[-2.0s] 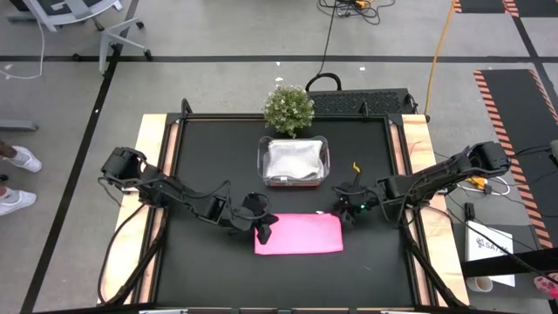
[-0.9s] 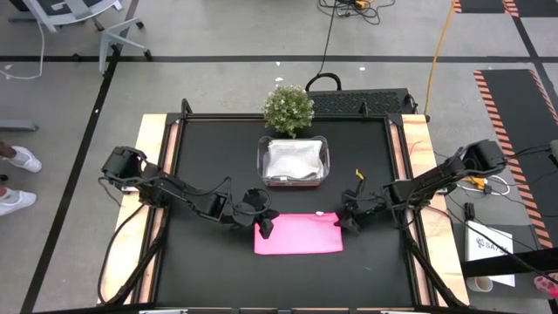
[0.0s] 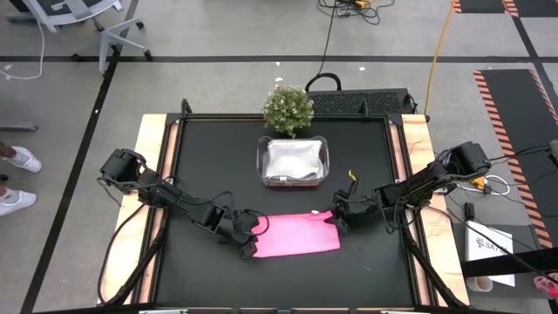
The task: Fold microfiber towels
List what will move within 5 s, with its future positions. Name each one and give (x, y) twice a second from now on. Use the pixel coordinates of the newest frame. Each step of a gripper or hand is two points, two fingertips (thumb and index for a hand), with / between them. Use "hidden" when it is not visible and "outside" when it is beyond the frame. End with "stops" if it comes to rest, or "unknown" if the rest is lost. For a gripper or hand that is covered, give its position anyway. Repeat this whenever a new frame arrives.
pink microfiber towel: (296, 235) (297, 235) (299, 234) (302, 229) (304, 228) (303, 226) (294, 226) (289, 226) (295, 224) (303, 221) (304, 221)
robot's left gripper: (258, 240)/(258, 241) (257, 236)/(258, 237) (261, 236)/(262, 237) (264, 233)/(264, 234) (267, 228)/(268, 229) stops
robot's right gripper: (330, 222)/(331, 220) (331, 221)/(331, 221) (332, 220)/(332, 220) (324, 212)/(324, 212) (329, 212)/(329, 212) (322, 211)/(322, 211) (303, 217)/(303, 217) (277, 222)/(277, 222) (295, 210)/(295, 210) (325, 199)/(326, 198) (330, 205)/(333, 200)

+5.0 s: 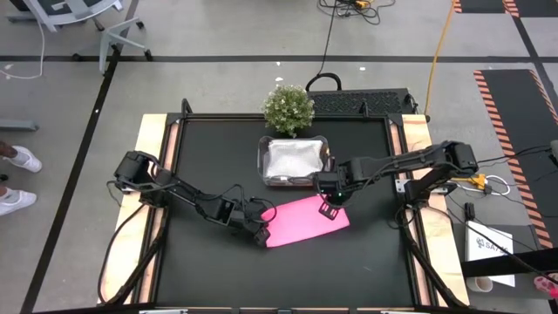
pink microfiber towel: (304, 221) (303, 228) stops
robot's right gripper: (331, 203)/(334, 198) (332, 222)/(334, 219) (330, 243)/(331, 242) (333, 227)/(334, 225) (336, 218)/(338, 213) (334, 222)/(337, 213) (332, 218)/(334, 213) (335, 215)/(335, 215) stops

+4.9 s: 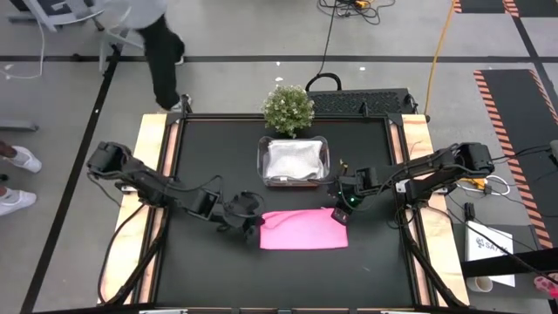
pink microfiber towel: (303, 229) (303, 229) (303, 229) (304, 227) (304, 227) (307, 229) (305, 227) (303, 224) (295, 222) (288, 221) (283, 220)
passerby's hand: outside outside (66, 265)/(74, 273) (131, 78)/(141, 83) (208, 37)/(215, 44) outside outside outside outside outside outside
robot's left gripper: (265, 222)/(266, 223) (267, 238)/(268, 239) (267, 218)/(268, 219) (272, 225)/(272, 226) (265, 230)/(266, 231) (269, 238)/(269, 239) (268, 241)/(269, 242) (271, 236)/(272, 237) stops
robot's right gripper: (337, 213)/(337, 213) (336, 212)/(336, 212) (336, 212)/(336, 212) (336, 212)/(336, 212) (336, 212)/(336, 212) (337, 212)/(337, 212) (337, 212)/(337, 212) (325, 212)/(325, 212) (306, 209)/(306, 209) (280, 213)/(280, 213) (268, 212)/(269, 211)

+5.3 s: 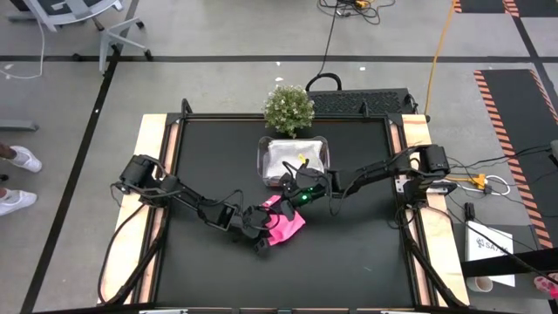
pink microfiber towel: (282, 220) (280, 222) (277, 224) (273, 229) (271, 229) (273, 231) (279, 235) (282, 236) (282, 236) (291, 239) (303, 242)
robot's left gripper: (274, 234)/(274, 235) (271, 235)/(272, 236) (268, 234)/(269, 235) (255, 239)/(256, 241) (248, 213)/(249, 215) (246, 222)/(247, 223) (259, 243)/(259, 244) (255, 238)/(255, 239) (257, 232)/(258, 233) (268, 248)/(268, 248) (283, 244)/(283, 244)
robot's right gripper: (267, 212)/(268, 209) (272, 214)/(272, 211) (271, 212)/(271, 207) (284, 222)/(285, 217) (285, 225)/(285, 220) (289, 235)/(290, 229) (301, 236)/(301, 230) (317, 248)/(317, 242) (315, 252)/(316, 249) (307, 248)/(307, 246) (306, 246)/(306, 244)

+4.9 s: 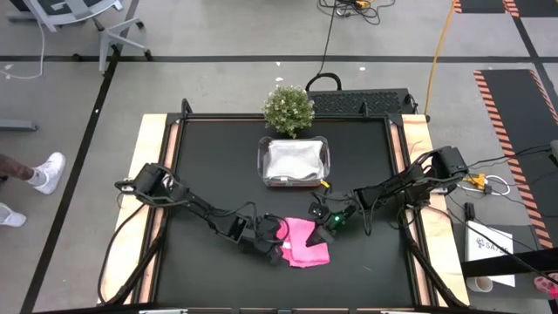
robot's left gripper: (282, 245)/(282, 245) (283, 244)/(283, 244) (283, 244)/(283, 244) (283, 244)/(283, 244) (286, 242)/(287, 242) (285, 242)/(285, 242) (289, 242)/(289, 243) (298, 240)/(297, 244) (303, 239)/(299, 251) (302, 249)/(297, 261) (302, 245)/(298, 256)
robot's right gripper: (306, 247)/(306, 244) (302, 247)/(302, 246) (300, 235)/(300, 235) (303, 233)/(303, 233) (294, 215)/(294, 215) (303, 226)/(303, 226) (309, 226)/(309, 226) (333, 203)/(333, 203) (340, 194)/(340, 194) stops

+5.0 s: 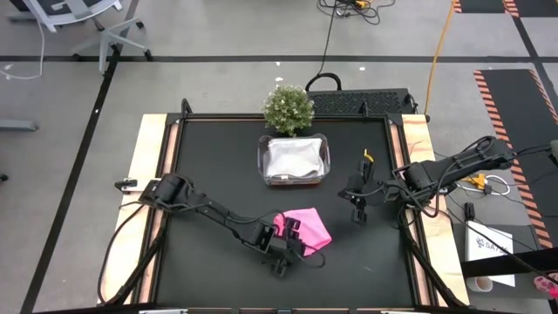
pink microfiber towel: (302, 232) (302, 232) (298, 230) (288, 228) (274, 226) (266, 225) (265, 225) (265, 226) (265, 227) (267, 228) (287, 225)
robot's left gripper: (302, 245)/(298, 256) (303, 247)/(301, 255) (294, 243)/(294, 244) (277, 233)/(277, 233) (265, 222)/(265, 222) (252, 230)/(252, 231) (251, 231)/(250, 238) (251, 222)/(251, 233) (231, 200)/(234, 210) (221, 194)/(227, 204) (247, 193)/(254, 202)
robot's right gripper: (338, 195)/(338, 195) (339, 195)/(339, 195) (339, 195)/(339, 195) (339, 195)/(339, 195) (323, 219)/(323, 219) (320, 216)/(320, 216) (323, 211)/(323, 211) (316, 210)/(316, 210) (280, 221)/(280, 221) (284, 228)/(284, 228) (311, 225)/(311, 225)

